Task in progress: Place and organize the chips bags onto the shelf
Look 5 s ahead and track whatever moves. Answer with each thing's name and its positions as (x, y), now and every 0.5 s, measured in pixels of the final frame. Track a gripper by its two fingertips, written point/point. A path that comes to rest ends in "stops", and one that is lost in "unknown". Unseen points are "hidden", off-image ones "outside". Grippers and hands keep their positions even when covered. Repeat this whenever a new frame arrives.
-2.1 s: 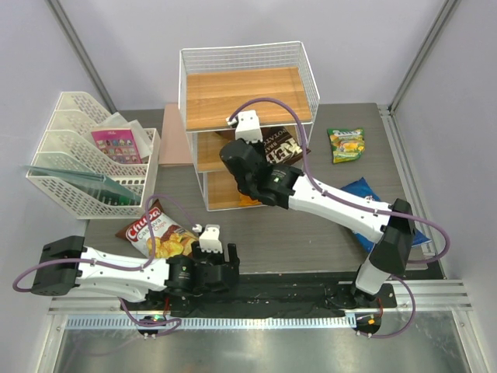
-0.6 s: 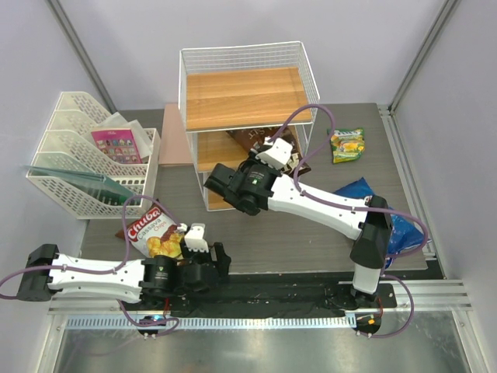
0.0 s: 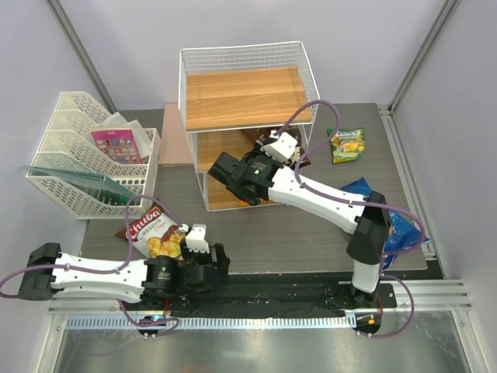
robot's left gripper: (206, 256)/(228, 258) (206, 256)/(228, 259) (208, 257)/(231, 260) (215, 254)/(238, 257) (214, 254)/(237, 256) (250, 251)/(273, 260) (274, 248)/(296, 257) (274, 252)/(295, 260) (266, 250)/(286, 259) (260, 251)/(281, 259) (261, 252)/(281, 259)
robot's right gripper: (270, 145)/(270, 146) (259, 138)/(275, 150) (254, 144)/(276, 154) (241, 141)/(263, 147) (261, 159)/(282, 163) (320, 175)/(342, 185) (330, 206)/(358, 217) (331, 219)/(359, 230) (329, 216)/(357, 221) (331, 212)/(359, 210) (333, 221)/(357, 216)

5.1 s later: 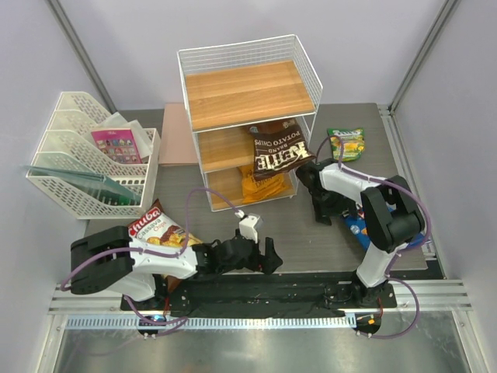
blue Doritos bag: (378, 223) (365, 235) (344, 250) (337, 240) (341, 230) (337, 231) (329, 246) (323, 254) (322, 251) (322, 250) (309, 245)
brown Kettle chips bag: (280, 147) (280, 147) (255, 160) (250, 163) (258, 154) (264, 151) stops
white wire shelf with wooden tiers: (249, 122) (249, 122) (226, 129) (222, 131) (230, 126) stops
orange chips bag: (262, 180) (262, 180) (247, 187) (244, 190) (250, 185) stops
robot's left gripper: (261, 252)/(282, 260) (261, 251)/(280, 259) (252, 251)/(273, 255) (248, 247)/(269, 250) (245, 247)/(267, 251) (243, 248)/(265, 251) (255, 246)/(277, 249) (266, 246)/(286, 246) (284, 253)/(303, 254) (298, 250)/(315, 249) (294, 249)/(294, 249)
robot's right gripper: (333, 224)/(356, 219) (342, 225)/(342, 225) (317, 242)/(317, 242) (313, 234)/(313, 234) (317, 222)/(317, 222) (319, 221)/(319, 221) (309, 240)/(309, 240) (293, 245)/(299, 245) (309, 249)/(313, 249) (318, 247)/(323, 247) (319, 248)/(327, 249)

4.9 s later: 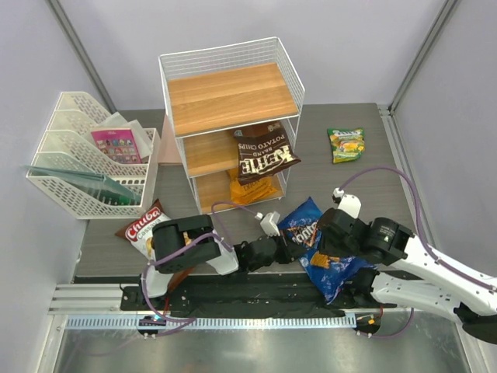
blue Doritos bag: (321, 247) (281, 241) (279, 240) (277, 240) (275, 240) (275, 238) (282, 237) (293, 237) (296, 234) (291, 225) (278, 212)
robot's left gripper: (305, 249)/(306, 249) (269, 242)/(269, 242) (266, 241)/(266, 241) (264, 243)/(264, 243) (265, 245)/(265, 245) (265, 247)/(265, 247) (266, 252)/(271, 250) (262, 250)/(277, 246) (255, 250)/(271, 244) stops
robot's right gripper: (320, 247)/(327, 248) (312, 256)/(323, 257) (305, 269)/(322, 270) (292, 265)/(309, 267) (289, 261)/(307, 264) (284, 255)/(301, 256) (298, 255)/(298, 255) (307, 248)/(307, 248) (304, 239)/(304, 239) (291, 213)/(291, 213) (278, 198)/(278, 198)

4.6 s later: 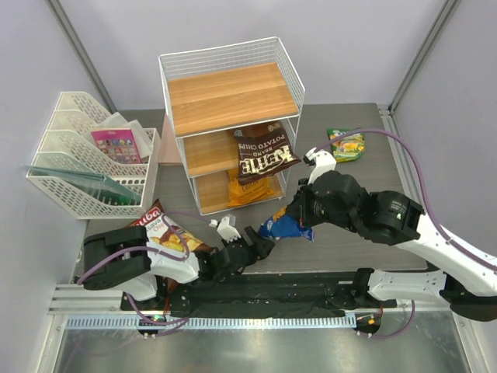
blue Doritos bag: (289, 221) (273, 208) (258, 181) (252, 163) (246, 139) (243, 104) (245, 91) (255, 77) (251, 66) (244, 62) (252, 77)
robot's left gripper: (256, 248)/(272, 242) (259, 247)/(275, 241) (259, 248)/(274, 242) (263, 248)/(278, 242) (267, 248)/(282, 242) (269, 248)/(284, 243) (269, 249)/(284, 243) (269, 249)/(284, 244) (270, 250)/(284, 244) (270, 250)/(285, 245) (275, 251)/(290, 246)
robot's right gripper: (289, 210)/(289, 210) (273, 195)/(273, 195) (256, 163)/(256, 163) (252, 139)/(252, 139) (248, 119)/(248, 119) (243, 77)/(243, 77) (252, 46)/(252, 46) (263, 34)/(263, 34) (256, 23)/(256, 23) (239, 13)/(239, 13) (274, 80)/(274, 80)

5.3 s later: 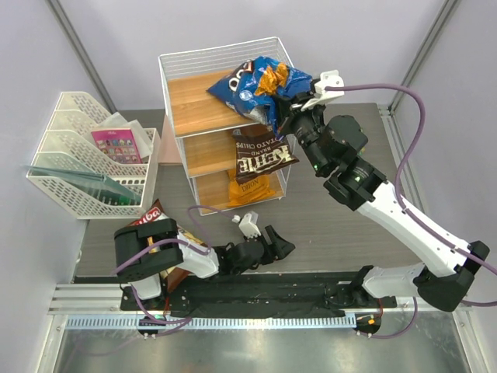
blue Doritos bag: (260, 89) (243, 82) (246, 83) (250, 84) (254, 88) (256, 91) (252, 90) (252, 95) (254, 97) (247, 85) (245, 82)
robot's right gripper: (273, 96)/(273, 96) (254, 91)/(254, 91) (266, 103)/(266, 103) (272, 98)/(272, 98) (268, 102)/(268, 102) (262, 102)/(284, 102) (257, 104)/(262, 103) (263, 117)/(263, 117) (265, 113)/(265, 113) (255, 94)/(255, 94) (252, 94)/(252, 94)

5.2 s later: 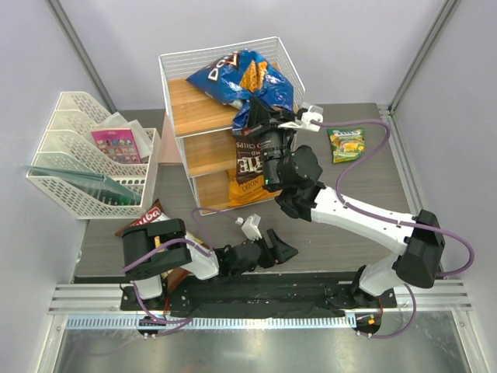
robot's left gripper: (282, 256)/(296, 252) (283, 256)/(296, 253) (282, 257)/(296, 253) (283, 257)/(296, 253) (287, 257)/(301, 253) (287, 257)/(302, 254) (246, 249)/(267, 249) (202, 236)/(227, 233) (175, 216)/(205, 211) (178, 197)/(207, 193) (194, 186)/(199, 186)
robot's right gripper: (256, 96)/(256, 96) (264, 108)/(264, 108) (254, 101)/(254, 101) (262, 86)/(263, 86) (245, 98)/(268, 101) (263, 122)/(289, 124) (265, 141)/(291, 140) (298, 156)/(326, 154) (316, 166)/(346, 166) (319, 169)/(348, 170) (324, 172)/(355, 173)

